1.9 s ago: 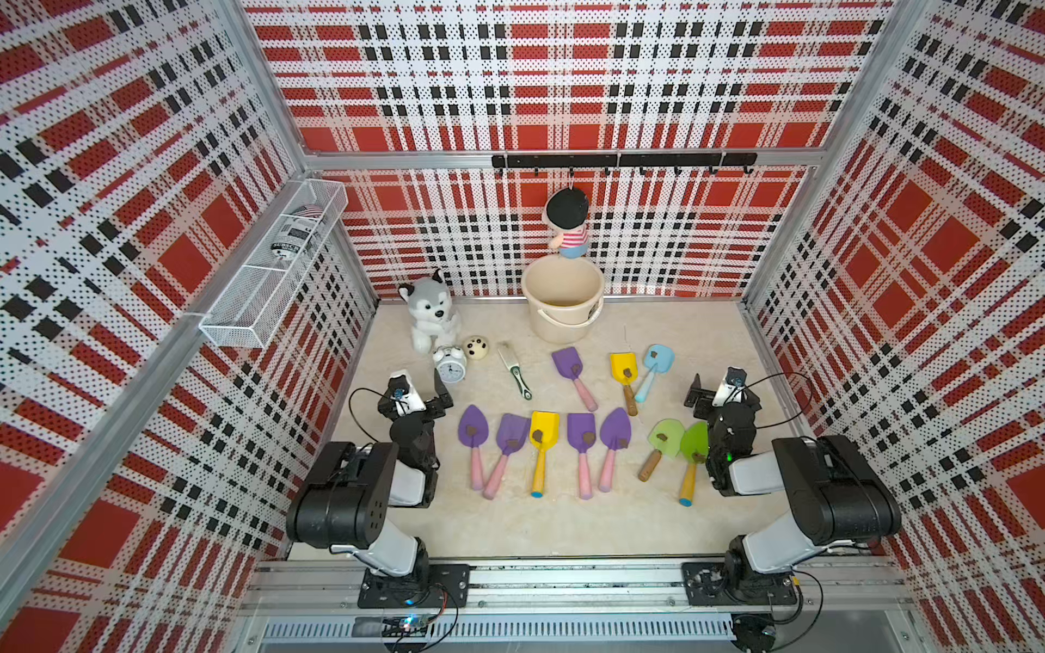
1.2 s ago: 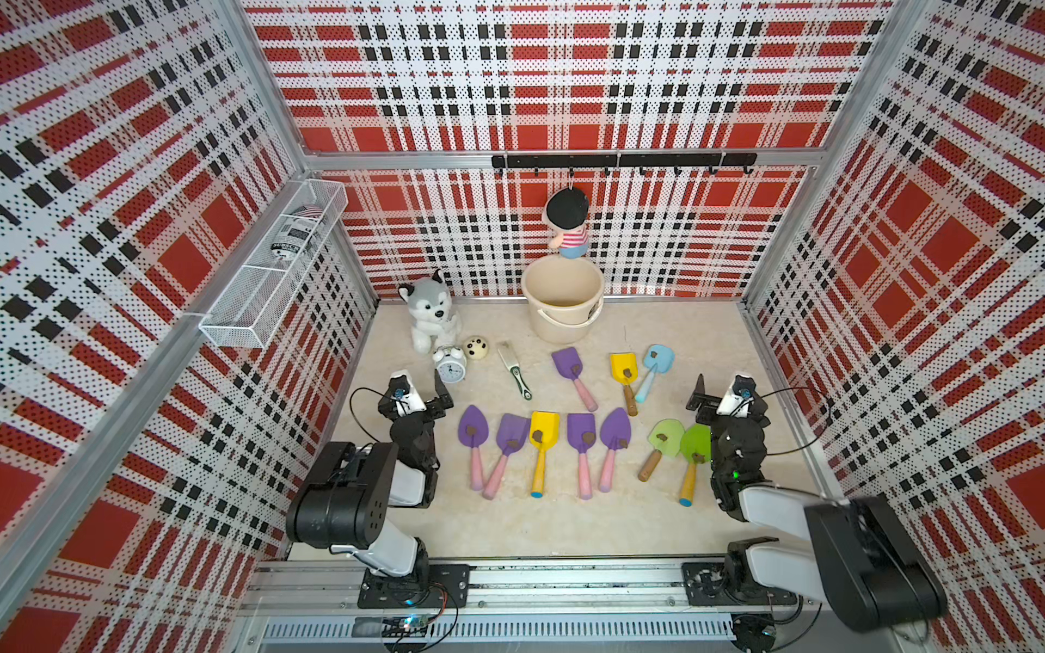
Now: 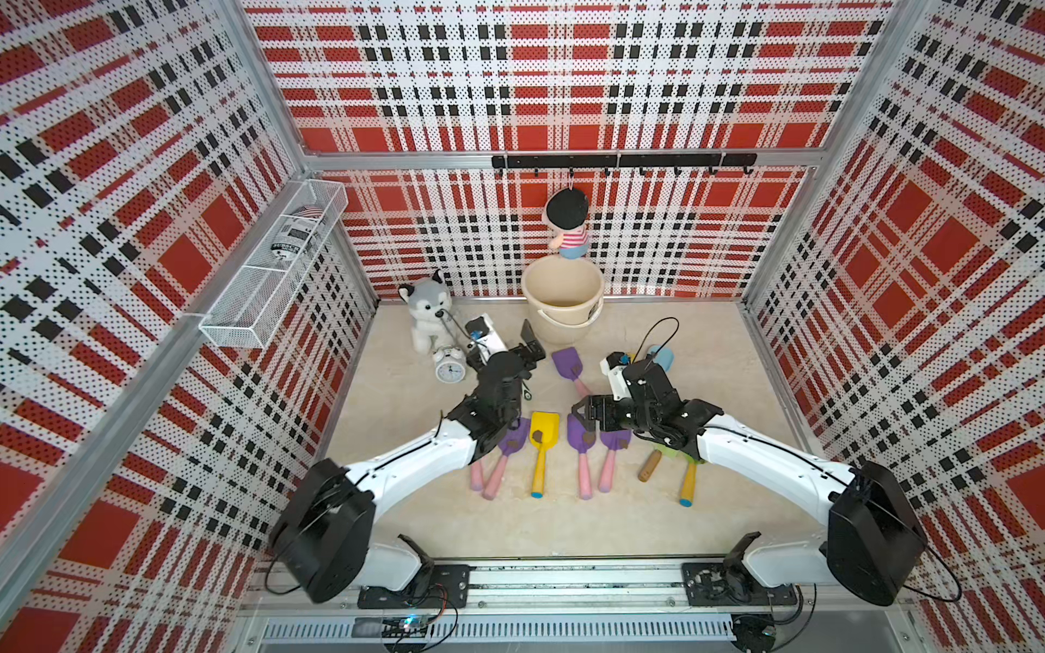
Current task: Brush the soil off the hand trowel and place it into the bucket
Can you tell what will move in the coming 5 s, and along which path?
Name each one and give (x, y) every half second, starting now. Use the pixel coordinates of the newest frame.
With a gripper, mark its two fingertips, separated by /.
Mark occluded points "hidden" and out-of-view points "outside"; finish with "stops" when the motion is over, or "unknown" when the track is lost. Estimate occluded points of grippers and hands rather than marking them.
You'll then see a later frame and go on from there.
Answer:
white and green brush: (514, 371) (514, 371) (514, 371) (515, 371) (516, 373) (529, 355) (547, 330) (555, 320) (563, 311) (554, 322) (547, 317)
robot's left gripper: (486, 338)/(525, 322) (500, 351)/(525, 339) (502, 356)/(524, 346) (502, 359)/(521, 355) (505, 356)/(517, 354) (497, 344)/(508, 339) (530, 304)/(540, 297) (556, 308)/(565, 302) (539, 310)/(565, 290) (518, 307)/(540, 284) (527, 306)/(533, 299)
robot's right gripper: (572, 411)/(602, 408) (587, 411)/(617, 409) (590, 411)/(620, 410) (596, 415)/(626, 413) (606, 416)/(638, 417) (607, 396)/(639, 402) (562, 367)/(586, 367) (556, 359)/(565, 359) (570, 347)/(574, 345) (580, 333)/(585, 329) (573, 339)/(577, 334)

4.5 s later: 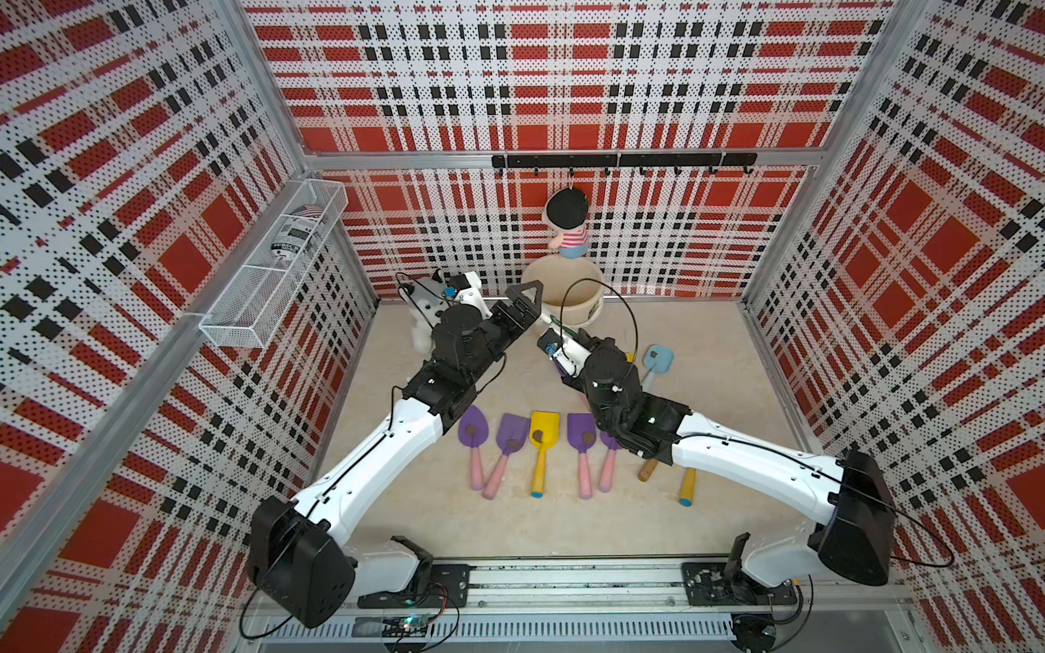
white and green brush: (552, 325) (546, 316) (541, 308) (545, 305) (543, 303) (552, 300) (594, 298) (636, 296) (661, 305) (666, 317) (668, 320)
robot's left gripper: (518, 308)/(540, 284) (527, 306)/(533, 300) (522, 291)/(528, 287) (529, 276)/(532, 275) (525, 271)/(526, 271) (525, 274)/(525, 274) (524, 276)/(524, 274) (518, 303)/(542, 292) (577, 372)/(604, 365) (579, 382)/(603, 375) (575, 394)/(598, 388)
robot's right gripper: (578, 334)/(583, 330) (573, 339)/(577, 334) (550, 349)/(587, 316) (586, 331)/(599, 323) (587, 338)/(581, 334) (573, 330)/(568, 329) (568, 330)/(566, 330) (634, 300)/(635, 301) (672, 328)/(674, 331) (676, 332)/(678, 335) (678, 335)/(680, 337)

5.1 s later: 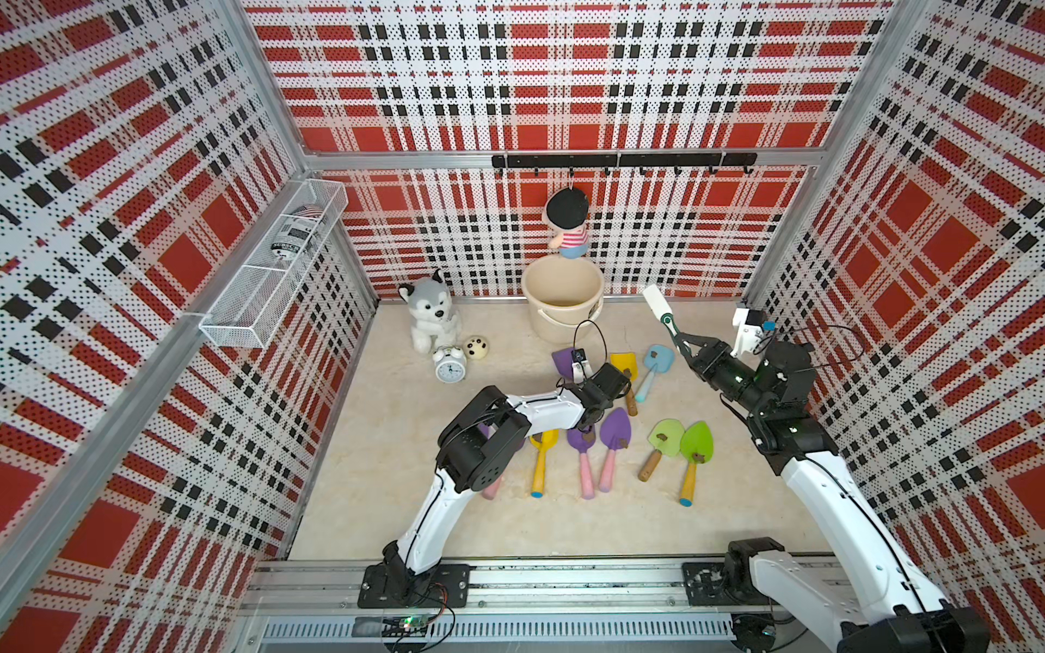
white and green brush: (668, 320) (669, 320) (671, 320) (673, 322) (646, 334) (604, 362) (578, 390) (578, 382) (570, 379) (578, 377) (612, 349)
purple square trowel with pink handle: (575, 375) (575, 375) (577, 373) (585, 365) (570, 363) (548, 372) (540, 383) (537, 390) (537, 389) (538, 388) (536, 372)
robot's left gripper: (577, 393)/(599, 388) (576, 393)/(592, 391) (576, 391)/(585, 390) (580, 384)/(590, 384) (556, 376)/(567, 378) (525, 395)/(535, 399) stops
robot's right gripper: (678, 336)/(680, 339) (680, 336)/(683, 339) (681, 336)/(684, 339) (684, 337)/(686, 340) (674, 344)/(676, 346) (604, 383)/(606, 384) (588, 396)/(590, 396) (598, 388)/(601, 389) (586, 392)/(588, 393) (595, 387)/(598, 389) (614, 373)/(617, 373)

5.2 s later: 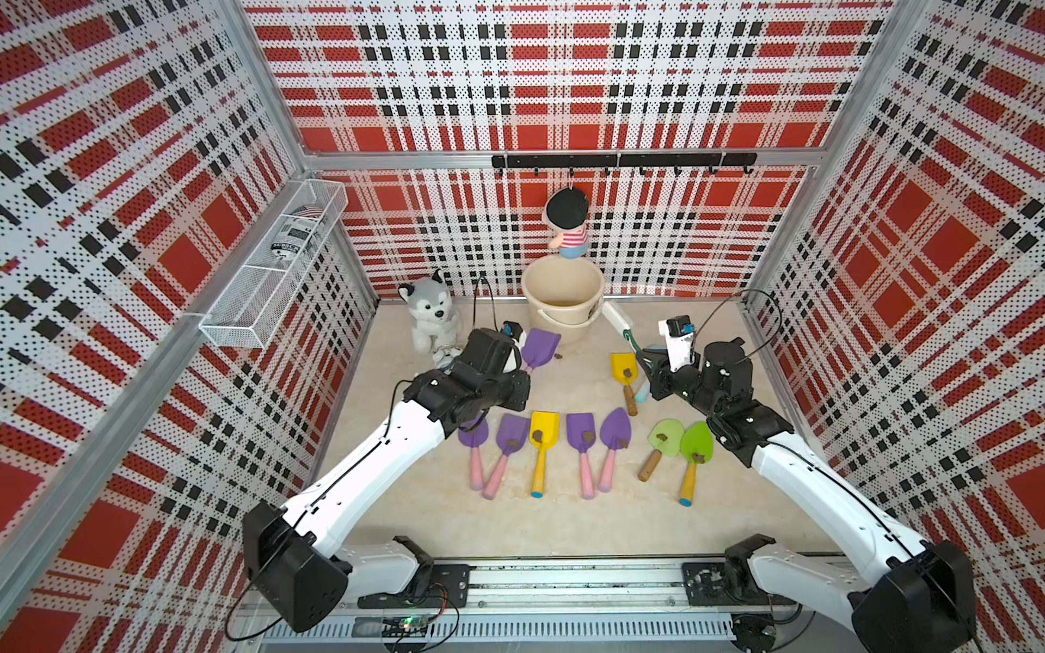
white and green brush: (627, 335) (570, 384) (567, 391) (582, 375) (584, 374) (582, 374) (587, 341) (575, 338) (563, 359) (601, 338) (650, 348)
purple square trowel with pink handle: (531, 361) (531, 361) (535, 369) (533, 369) (530, 374) (529, 374) (527, 368) (531, 360) (544, 353) (547, 356) (544, 279)
robot's left gripper: (519, 382)/(530, 385) (518, 382)/(529, 385) (522, 391)/(533, 393) (520, 400)/(531, 402) (518, 401)/(529, 403) (519, 401)/(529, 403) (513, 396)/(524, 398) (518, 379)/(528, 381) (528, 378)/(539, 381) (532, 379)/(543, 382) (542, 311)/(551, 308)
robot's right gripper: (636, 355)/(641, 353) (594, 401)/(595, 395) (584, 405)/(585, 399) (602, 382)/(603, 377) (592, 401)/(593, 396) (586, 402)/(586, 397) (606, 359)/(609, 353) (593, 354)/(597, 351) (581, 372)/(584, 372) (615, 348)/(618, 350) (659, 359)/(662, 362)

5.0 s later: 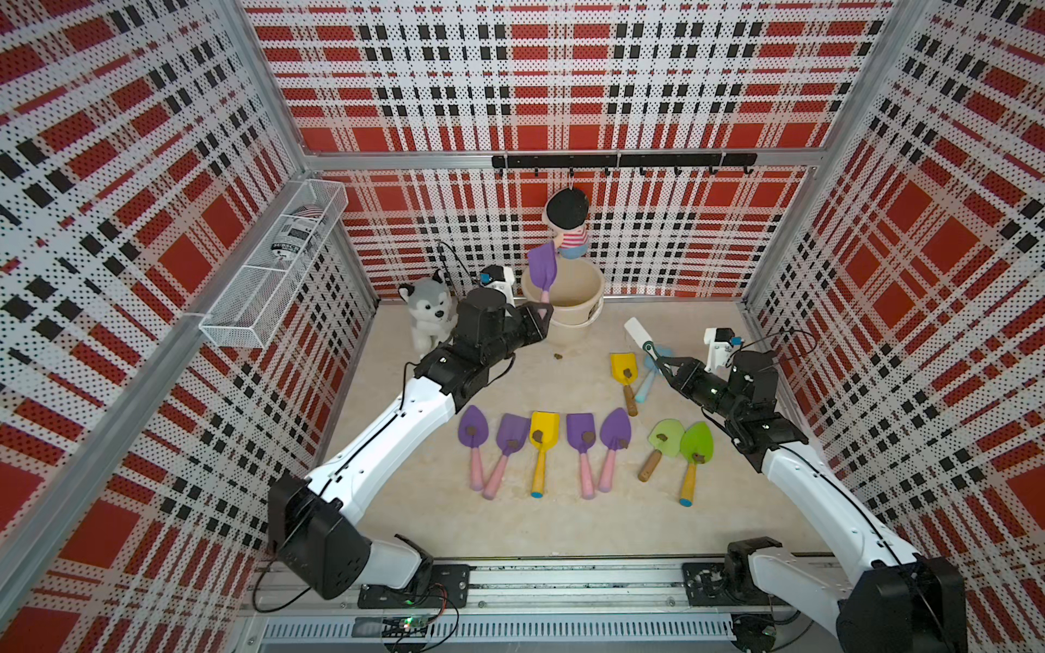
white and green brush: (650, 348) (658, 351) (666, 349) (674, 344) (676, 348) (665, 350) (647, 347) (638, 348) (630, 349) (631, 343) (621, 346)
purple square trowel with pink handle: (544, 279) (562, 273) (567, 288) (568, 292) stops
purple pointed trowel with pink handle: (473, 444) (473, 444) (473, 444) (473, 444) (473, 444) (473, 444) (473, 444) (473, 444) (473, 444) (470, 444) (489, 409)
robot's left gripper: (542, 311)/(551, 308) (570, 283)/(570, 274) (576, 296)/(574, 286) (576, 298)/(575, 283) (568, 301)/(569, 276) (536, 294)/(553, 274) (466, 397)/(494, 384) (453, 460)/(480, 448) (464, 473)/(483, 465) (468, 477)/(480, 472) (483, 451)/(494, 448)
robot's right gripper: (659, 359)/(662, 362) (665, 362)/(668, 365) (672, 361)/(675, 364) (682, 358)/(685, 361) (683, 362)/(687, 365) (675, 365)/(679, 368) (656, 362)/(659, 364) (648, 363)/(650, 364) (643, 364)/(646, 365) stops

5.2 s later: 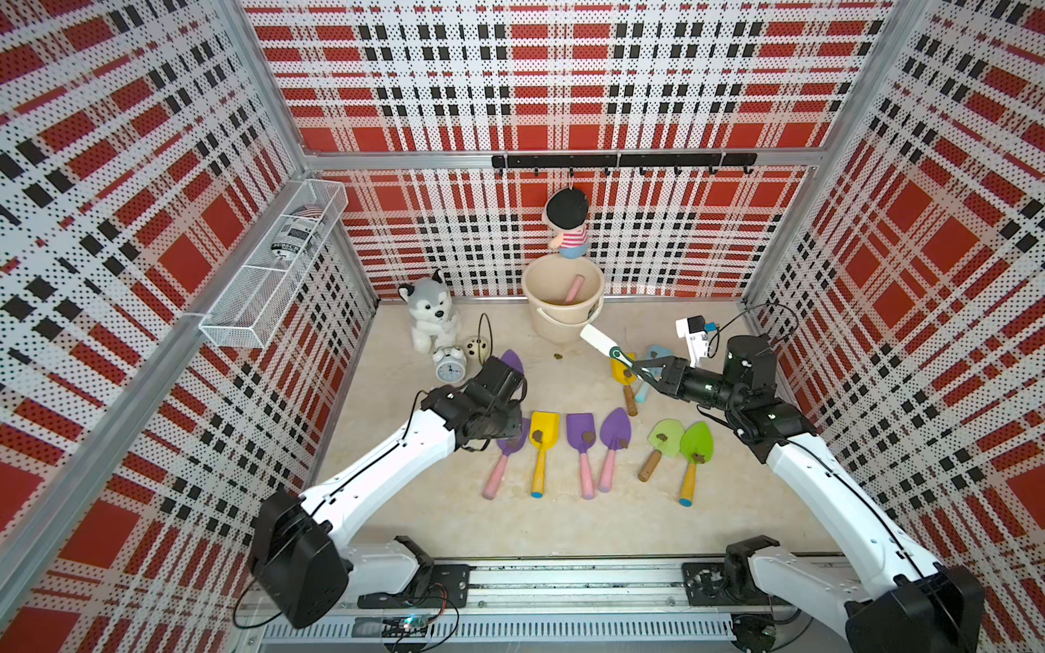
white and green brush: (614, 351) (612, 360) (610, 368) (609, 375) (610, 373) (612, 372) (616, 364) (599, 375) (624, 360) (625, 368) (616, 384)
purple pointed trowel with pink handle: (503, 385) (526, 387) (550, 389) (568, 389) (568, 385) (568, 380) (567, 378) (565, 377) (561, 378) stops
robot's left gripper: (502, 422)/(513, 421) (543, 399)/(553, 403) (555, 407)/(565, 412) (550, 415)/(560, 420) (551, 409)/(561, 414) (557, 405)/(567, 410) (551, 406)/(561, 410) (549, 405)/(559, 409) (544, 407)/(555, 411) (543, 410)/(554, 414) (542, 416)/(553, 421)
robot's right gripper: (633, 366)/(635, 368) (616, 395)/(618, 396) (613, 391)/(616, 392) (624, 383)/(627, 384) (605, 397)/(607, 398) (626, 382)/(628, 383) (642, 369)/(644, 371) (613, 387)/(616, 387) (641, 374)/(644, 375) (630, 397)/(635, 392) (608, 432)/(609, 426)

